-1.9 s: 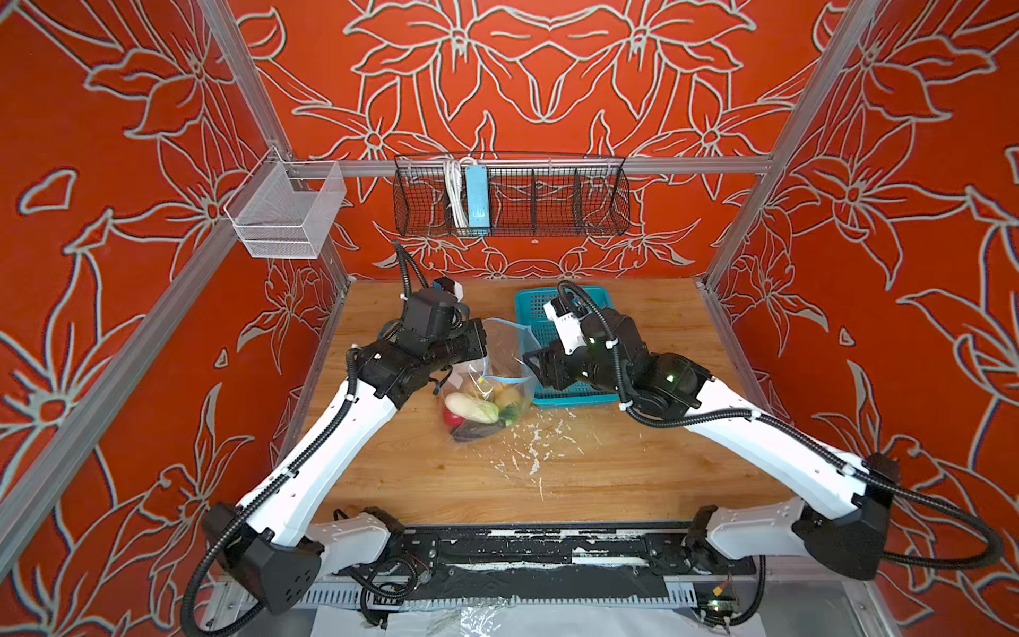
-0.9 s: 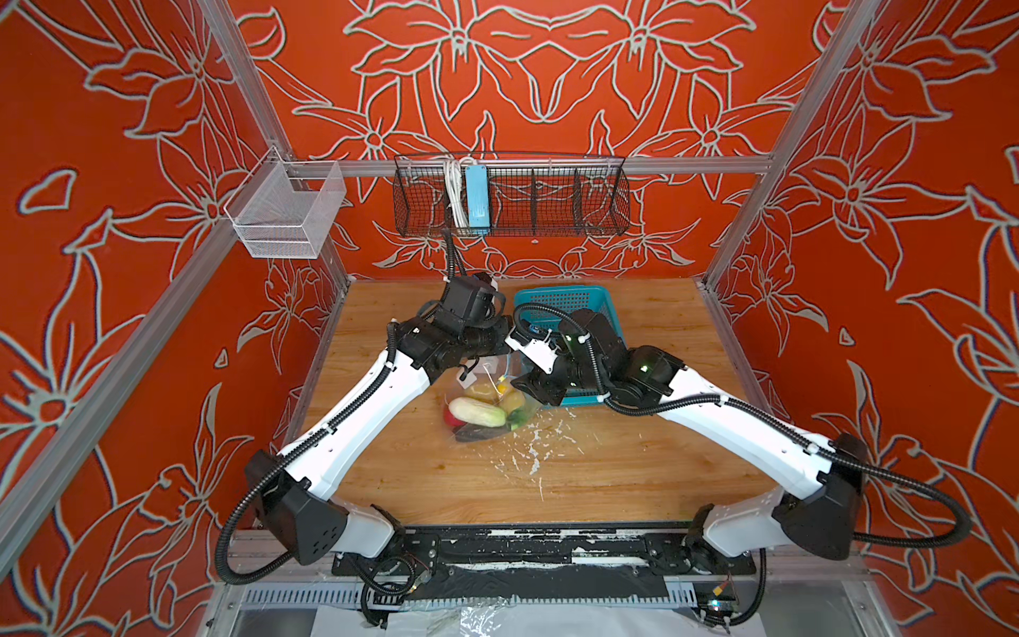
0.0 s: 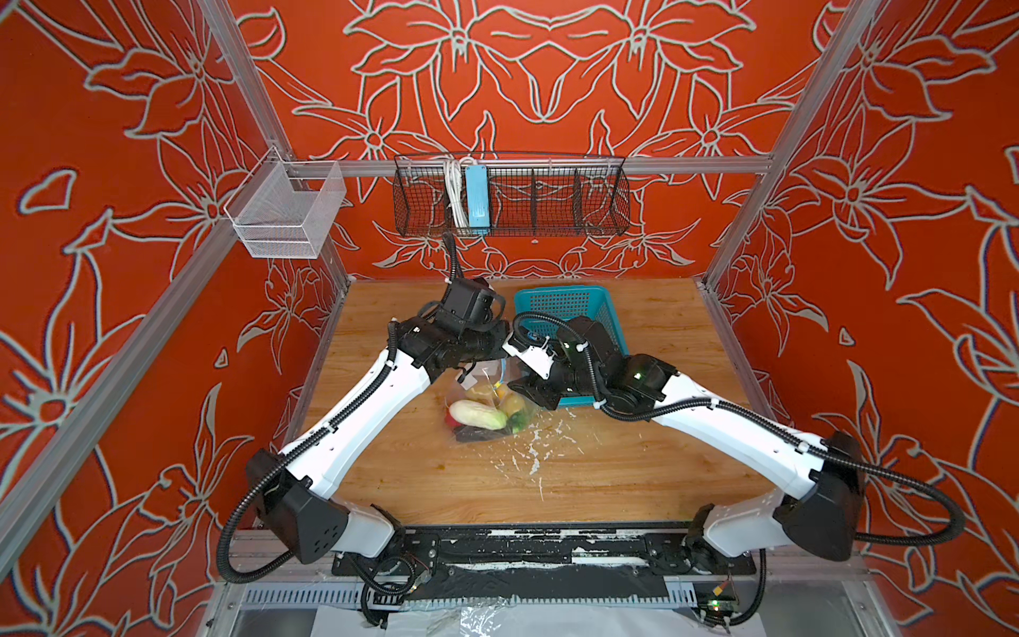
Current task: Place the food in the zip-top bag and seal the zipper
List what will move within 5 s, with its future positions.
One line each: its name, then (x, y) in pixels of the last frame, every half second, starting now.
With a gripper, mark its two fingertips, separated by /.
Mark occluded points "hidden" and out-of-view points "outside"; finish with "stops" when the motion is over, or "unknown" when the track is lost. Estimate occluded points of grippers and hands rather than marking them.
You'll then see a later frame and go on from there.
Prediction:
left gripper: (509, 325)/(511, 330) (509, 324)/(512, 331) (508, 324)/(513, 333) (503, 327)/(512, 338) (484, 350)/(504, 361) (479, 385)/(502, 392) (480, 391)/(504, 397) (481, 390)/(505, 397) (481, 390)/(505, 397) (483, 393)/(507, 400) (484, 402)/(509, 408)
right gripper: (508, 385)/(509, 381) (510, 388)/(512, 383) (512, 391)/(514, 386) (514, 393)/(516, 388) (514, 388)/(516, 383) (514, 379)/(516, 375) (517, 393)/(520, 389) (518, 398)/(522, 393) (520, 407)/(523, 403) (517, 411)/(520, 406) (514, 400)/(517, 395)

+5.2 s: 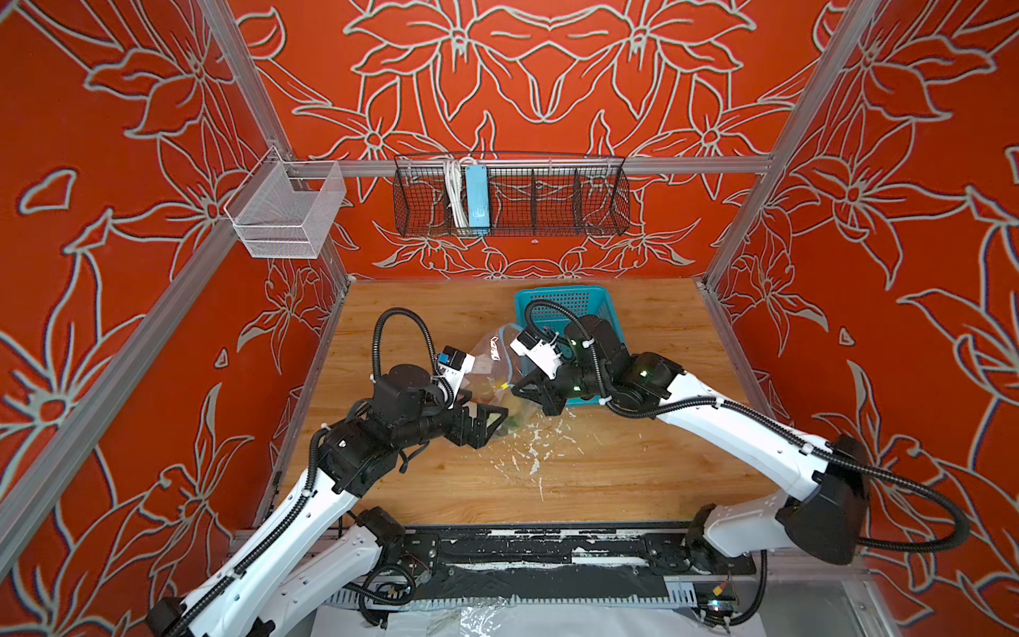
left gripper: (484, 406)/(509, 411) (483, 400)/(504, 402) (481, 386)/(499, 389) (482, 371)/(494, 376) (482, 370)/(488, 371) (481, 368)/(486, 370) (481, 368)/(486, 369) (482, 368)/(487, 369) (482, 368)/(487, 369) (478, 365)/(483, 366) (473, 362)/(478, 363)
right gripper: (511, 392)/(514, 387) (507, 381)/(509, 376) (502, 376)/(504, 371) (501, 376)/(503, 371) (503, 377)/(508, 370) (511, 367)/(523, 352) (505, 380)/(521, 358) (493, 372)/(512, 354) (486, 371)/(501, 354) (483, 367)/(494, 354) (481, 363)/(488, 354)

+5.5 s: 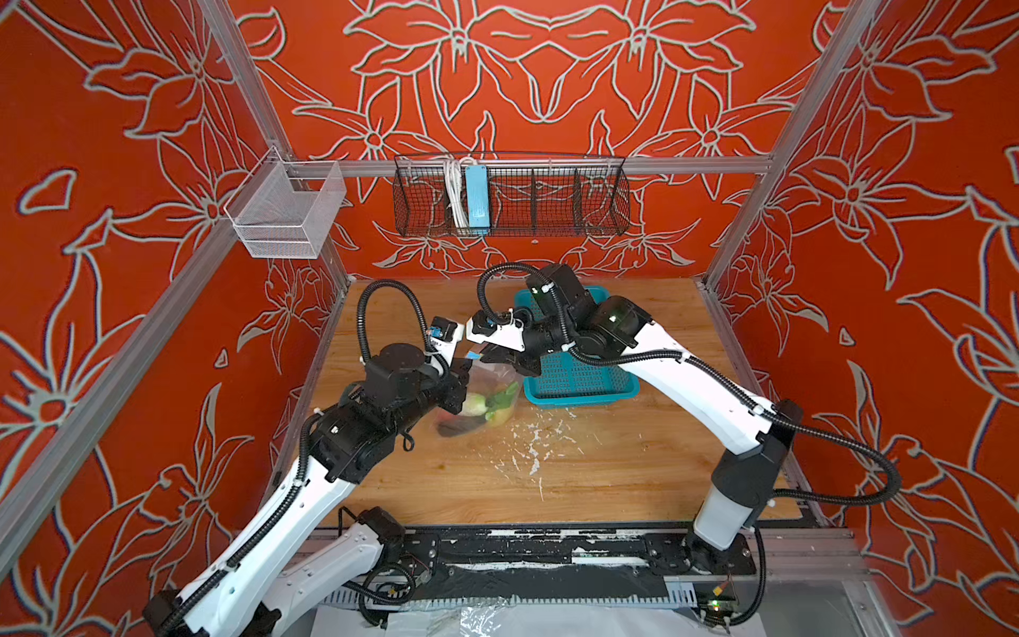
clear zip-top bag with toy food: (481, 384) (470, 384) (461, 383) (455, 381) (454, 379) (454, 377) (454, 377) (456, 377) (460, 382) (460, 391) (459, 396)
left gripper: (468, 358)/(473, 360) (449, 351)/(453, 353) (431, 345)/(435, 346) (420, 339)/(425, 341) (411, 339)/(416, 341) (405, 339)/(410, 341) (401, 341)/(406, 342) (399, 341)/(403, 342) (395, 350)/(400, 352) (394, 360)/(399, 361) (401, 360)/(406, 361)
right gripper: (478, 358)/(481, 354) (477, 352)/(480, 347) (477, 347)/(480, 342) (487, 342)/(490, 338) (504, 340)/(508, 335) (517, 339)/(520, 334) (522, 338)/(525, 333) (524, 334)/(527, 329) (526, 336)/(529, 331) (525, 348)/(528, 343) (517, 351)/(521, 346)

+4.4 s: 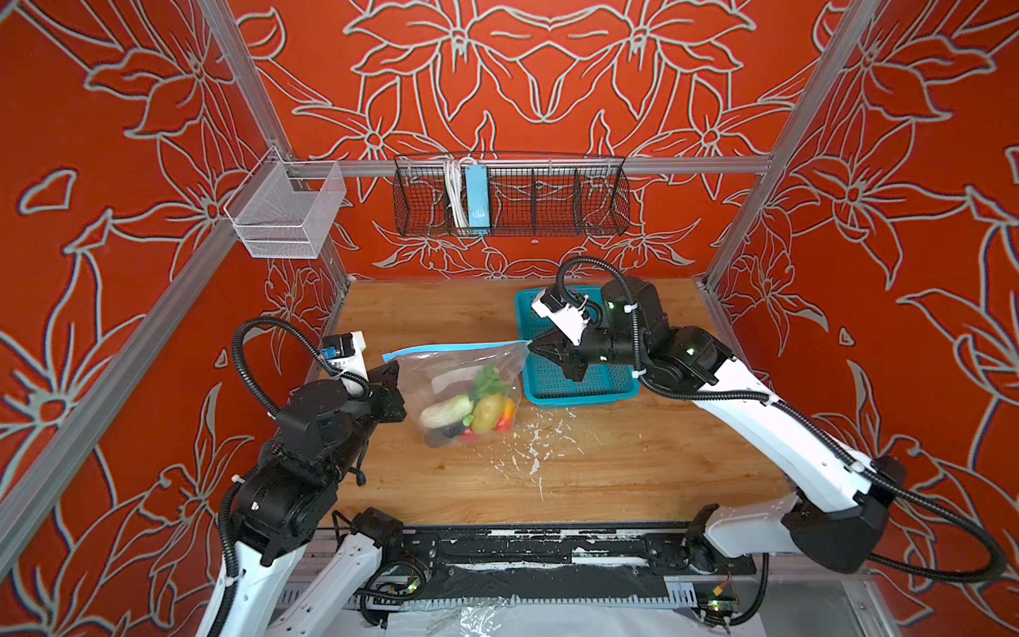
clear zip-top bag with toy food: (460, 390) (459, 395) (457, 393) (456, 383) (455, 371) stops
left gripper: (392, 360)/(396, 361) (399, 360)/(404, 361) (407, 349)/(412, 351) (407, 332)/(411, 334) (411, 318)/(416, 320) (416, 314)/(424, 325) (415, 315)/(427, 333) (410, 320)/(425, 341) (407, 329)/(424, 353) (411, 359)/(425, 383) (415, 373)/(427, 397)
right gripper: (527, 347)/(530, 342) (519, 350)/(523, 345) (508, 340)/(511, 335) (498, 323)/(501, 319) (491, 310)/(494, 307) (483, 315)/(488, 308) (489, 317)/(498, 308) (507, 315)/(521, 306) (529, 319)/(546, 308) (580, 357)/(580, 336) (612, 382)/(609, 357)

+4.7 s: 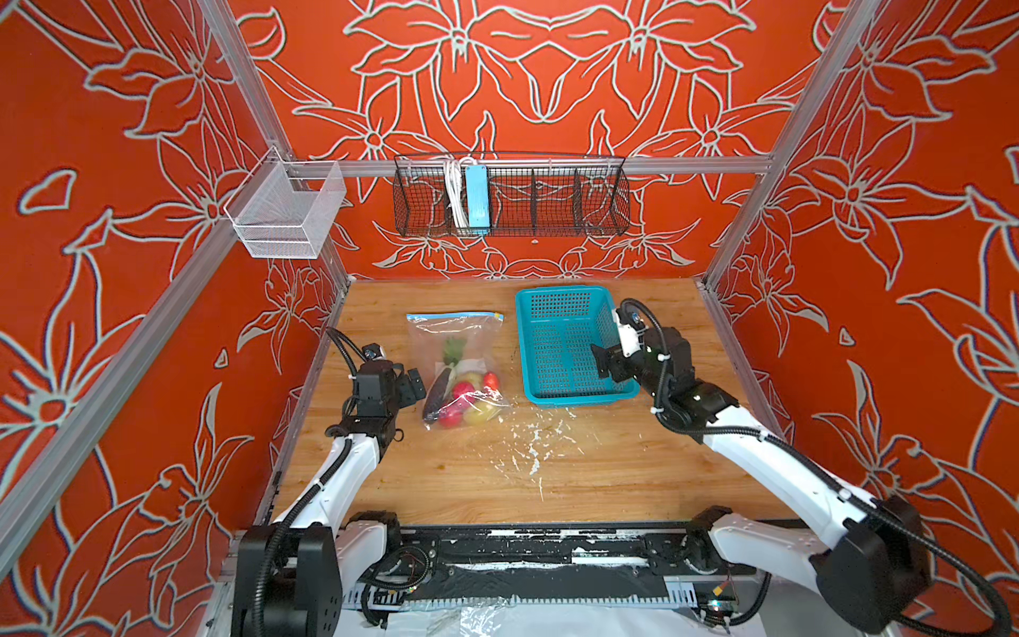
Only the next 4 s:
right gripper: (597, 369)/(591, 346) (619, 388)/(618, 363) (641, 406)/(644, 379) (647, 406)/(653, 380) (651, 400)/(657, 376) (642, 394)/(649, 371) stops

